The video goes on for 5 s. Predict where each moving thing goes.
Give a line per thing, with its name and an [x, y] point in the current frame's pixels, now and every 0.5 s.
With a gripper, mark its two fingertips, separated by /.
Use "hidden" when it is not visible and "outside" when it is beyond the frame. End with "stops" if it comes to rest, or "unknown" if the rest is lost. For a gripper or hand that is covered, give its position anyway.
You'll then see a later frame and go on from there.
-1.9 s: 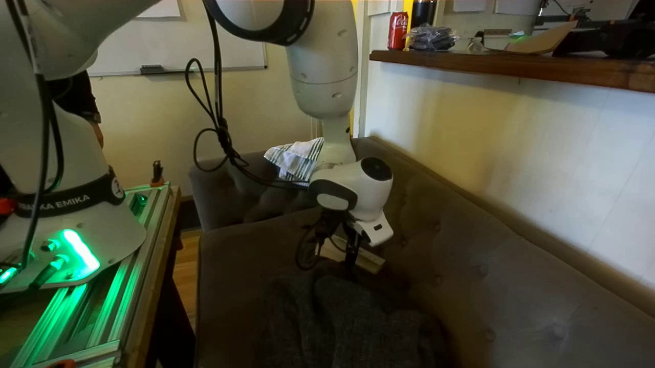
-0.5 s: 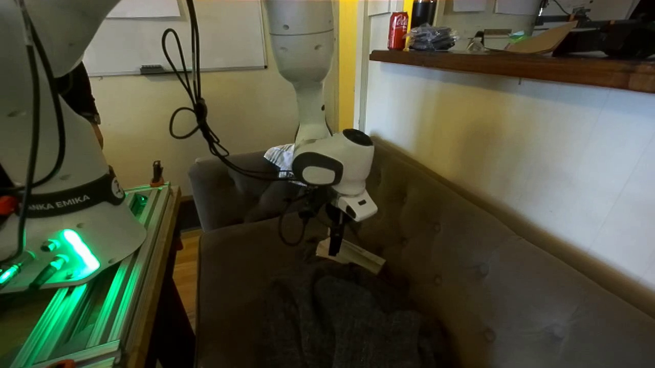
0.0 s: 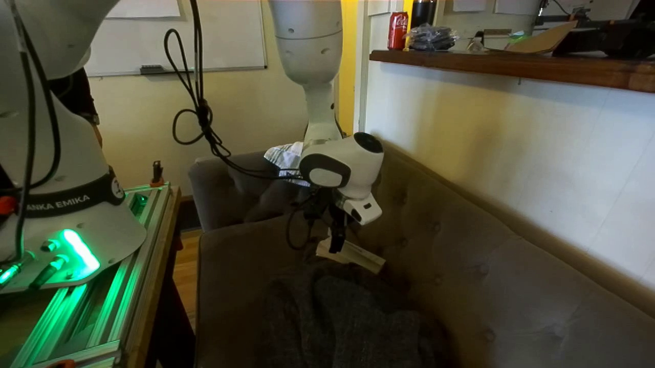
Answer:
white paperback book: [351, 255] [351, 255] [352, 253] [353, 251] [354, 249] [359, 245] [355, 245] [360, 235] [368, 222] [376, 209] [389, 196]
gripper: [332, 251]/[334, 229] [342, 262]/[344, 239] [350, 270]/[353, 247] [351, 274]/[355, 252] [348, 265]/[351, 241] [351, 259]/[352, 243] [352, 254]/[353, 245] [368, 254]/[367, 246] [384, 218]/[381, 211] [380, 212]/[378, 204] [394, 199]/[391, 191]

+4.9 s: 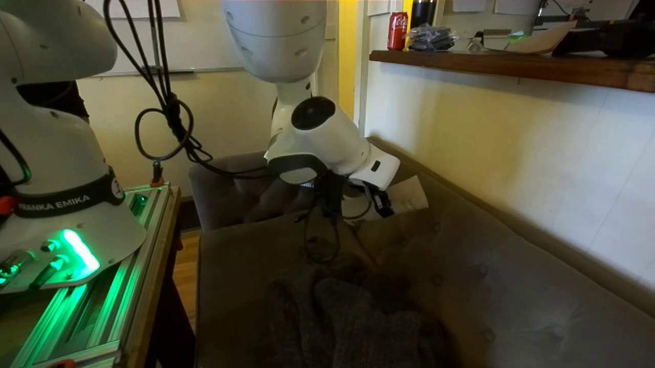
white paperback book: [385, 201] [414, 162] [419, 109] [445, 73] [450, 65] [457, 36] [458, 16] [448, 16] [444, 20] [450, 32] [451, 36]
gripper: [389, 205]/[386, 197] [418, 165]/[416, 157] [421, 113]/[418, 104] [445, 79]/[443, 67] [447, 78]/[445, 66] [454, 36]/[453, 23] [445, 23]/[447, 10] [431, 13]/[433, 1] [438, 20]/[440, 8] [430, 37]/[433, 26] [440, 38]/[443, 27]

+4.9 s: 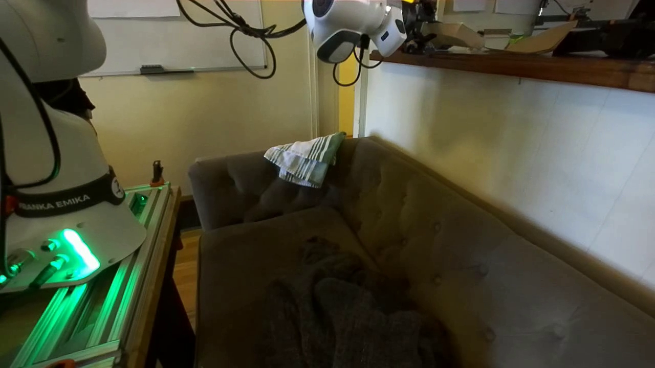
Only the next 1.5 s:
gripper: [436, 36]/[439, 25] [449, 41]/[453, 30] [450, 44]/[457, 23] [461, 23]/outside

